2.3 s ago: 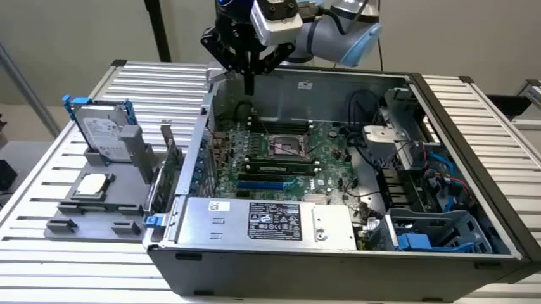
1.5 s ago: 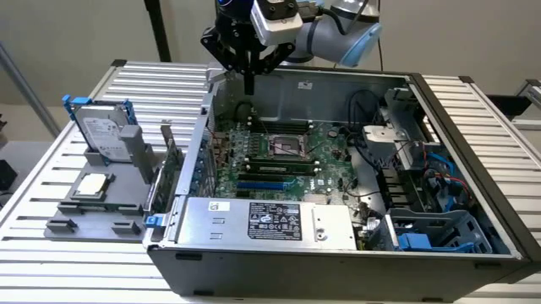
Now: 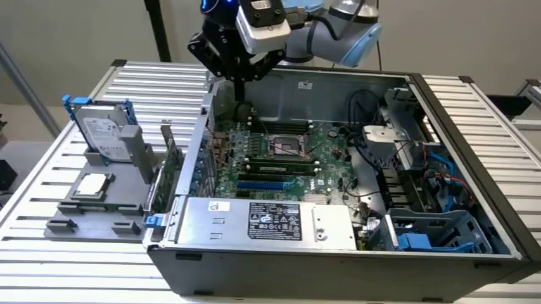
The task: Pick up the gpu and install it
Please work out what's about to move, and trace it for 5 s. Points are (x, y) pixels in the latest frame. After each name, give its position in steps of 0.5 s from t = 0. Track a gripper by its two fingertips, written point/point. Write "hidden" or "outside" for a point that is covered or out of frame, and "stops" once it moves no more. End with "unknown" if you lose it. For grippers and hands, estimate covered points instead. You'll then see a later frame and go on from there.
gripper: (241, 99)/(241, 99) (229, 104)/(229, 104) (214, 108)/(214, 108) (198, 111)/(198, 111) (182, 113)/(182, 113) (167, 116)/(167, 116) (152, 121)/(152, 121) (141, 124)/(141, 124) stops

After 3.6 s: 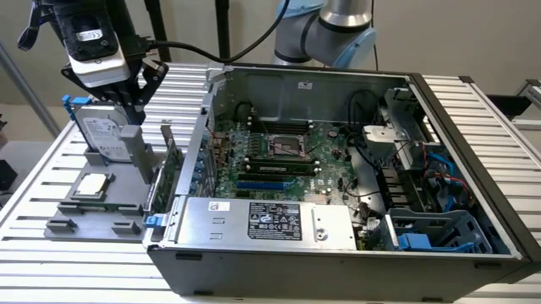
gripper: (141, 124)/(141, 124) (141, 124)/(141, 124) (141, 124)/(141, 124) (141, 124)/(141, 124) (167, 119)/(110, 117) (167, 119)/(110, 117) (169, 120)/(112, 118) (171, 124)/(115, 123) (171, 129)/(116, 128) (172, 134)/(118, 132) (172, 139)/(119, 138)

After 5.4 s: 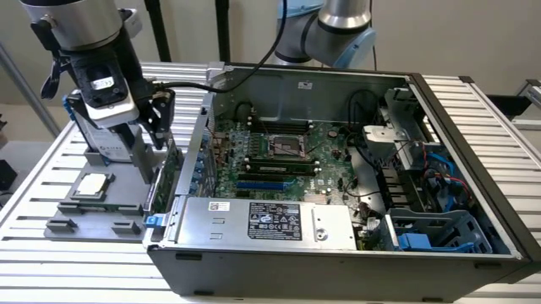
gripper: (173, 144)/(120, 143) (174, 149)/(121, 148) (175, 153)/(123, 153) (176, 157)/(125, 156) (177, 161)/(127, 160) (178, 164)/(129, 164) (180, 168)/(130, 167) (181, 171)/(132, 170) (182, 174)/(134, 173) stops

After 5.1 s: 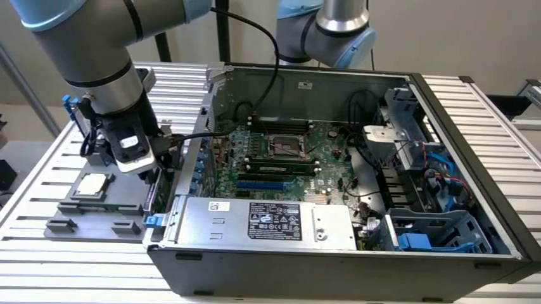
gripper: (183, 176)/(136, 175) (183, 176)/(136, 175) (183, 176)/(137, 175) (183, 176)/(137, 175) (175, 177)/(150, 177) (164, 179)/(164, 179) (164, 179)/(164, 179) (162, 179)/(162, 179) (158, 179)/(158, 179) stops

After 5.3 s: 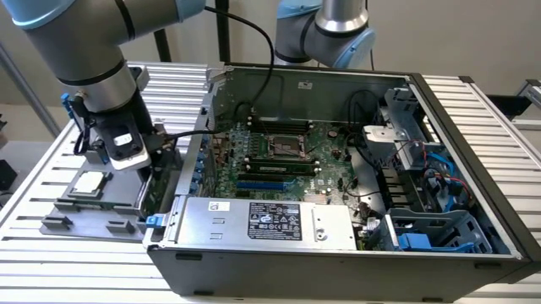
green graphics card: (156, 174) (153, 169) (150, 164) (148, 157) (145, 150) (146, 141) (146, 132) (147, 122) (153, 115) (166, 110) (180, 105)
gripper: (157, 178)/(157, 178) (153, 171)/(153, 171) (150, 163)/(150, 163) (147, 154)/(147, 154) (145, 145)/(145, 145) (143, 135)/(143, 135) (142, 124)/(142, 124) (143, 112)/(143, 112) (151, 100)/(151, 100) (164, 86)/(164, 86) (179, 79)/(179, 79)

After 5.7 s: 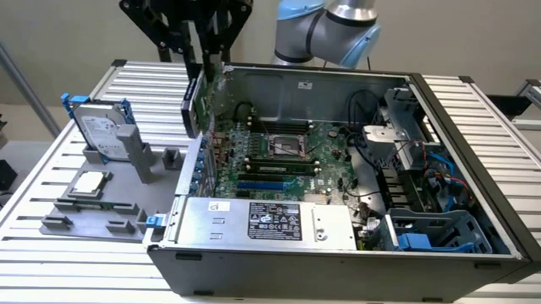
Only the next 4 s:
green graphics card: (200, 98) (217, 103) (235, 109) (254, 115) (270, 119) (279, 122) (286, 125) (288, 127) (288, 129)
gripper: (204, 80)/(204, 80) (223, 85)/(223, 85) (240, 91)/(240, 91) (257, 96)/(257, 96) (271, 101)/(271, 101) (280, 104)/(280, 104) (286, 107)/(286, 107) (288, 111)/(288, 111) (288, 112)/(288, 112)

